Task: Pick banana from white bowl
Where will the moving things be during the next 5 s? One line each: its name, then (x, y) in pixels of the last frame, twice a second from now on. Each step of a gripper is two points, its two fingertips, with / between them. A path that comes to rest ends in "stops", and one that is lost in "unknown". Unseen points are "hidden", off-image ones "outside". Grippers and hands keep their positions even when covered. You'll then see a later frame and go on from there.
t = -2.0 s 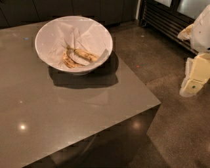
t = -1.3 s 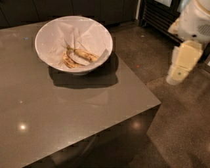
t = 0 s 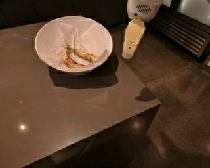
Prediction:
robot gripper: (127, 57)/(134, 24) (125, 56)/(132, 23) (115, 52)/(122, 20) (106, 46)/(112, 17) (101, 46)/(108, 18) (95, 47)/(103, 21) (92, 49)/(99, 23) (89, 52)/(96, 26) (88, 55)/(94, 31) (91, 58)/(96, 35) (94, 60)/(98, 37)

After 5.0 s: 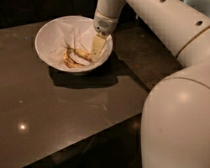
robot gripper: (94, 60)/(98, 37) (95, 60)/(99, 39) (93, 59)/(96, 38) (91, 58)/(93, 37) (88, 58)/(90, 37) (87, 58)/(90, 38) (86, 59)/(89, 38) (86, 60)/(88, 40) (85, 62)/(87, 42) (85, 63)/(87, 45) (85, 62)/(86, 52)

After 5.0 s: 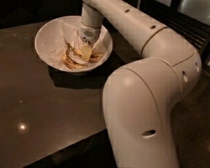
spotted yellow banana: (86, 54) (85, 55) (84, 56) (88, 52) (88, 47) (87, 42) (87, 40) (88, 43) (89, 48) (88, 50) (91, 55)
robot gripper: (85, 62)/(86, 52) (85, 62)/(86, 54) (85, 62)/(86, 54) (87, 59)/(89, 51) (88, 54)/(89, 46) (87, 49)/(88, 40) (86, 47)/(88, 38) (87, 51)/(89, 42) (88, 56)/(90, 47) (87, 58)/(89, 48) (89, 63)/(92, 53)

